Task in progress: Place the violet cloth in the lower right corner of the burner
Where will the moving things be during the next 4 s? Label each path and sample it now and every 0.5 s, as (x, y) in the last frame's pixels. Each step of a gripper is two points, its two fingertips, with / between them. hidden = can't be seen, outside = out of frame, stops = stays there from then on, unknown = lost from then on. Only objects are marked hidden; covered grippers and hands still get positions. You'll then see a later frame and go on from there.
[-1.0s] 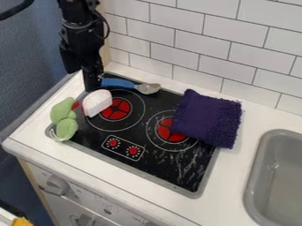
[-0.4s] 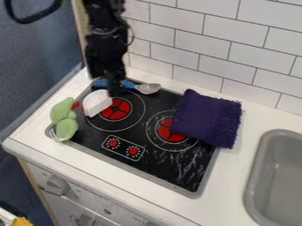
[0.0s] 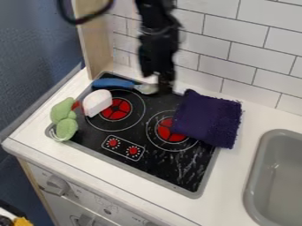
violet cloth: (208, 118) (208, 119) (208, 119) (207, 122) (201, 138) (195, 155) (191, 169) (190, 175) (190, 175)
black robot gripper: (147, 75)/(165, 94) (164, 88)/(183, 106) (182, 100)/(202, 118) (195, 113)/(215, 131) (188, 129)/(209, 151) (182, 144)/(203, 170) (176, 158)/(198, 189) (174, 153)/(196, 186) (175, 131)/(199, 163)

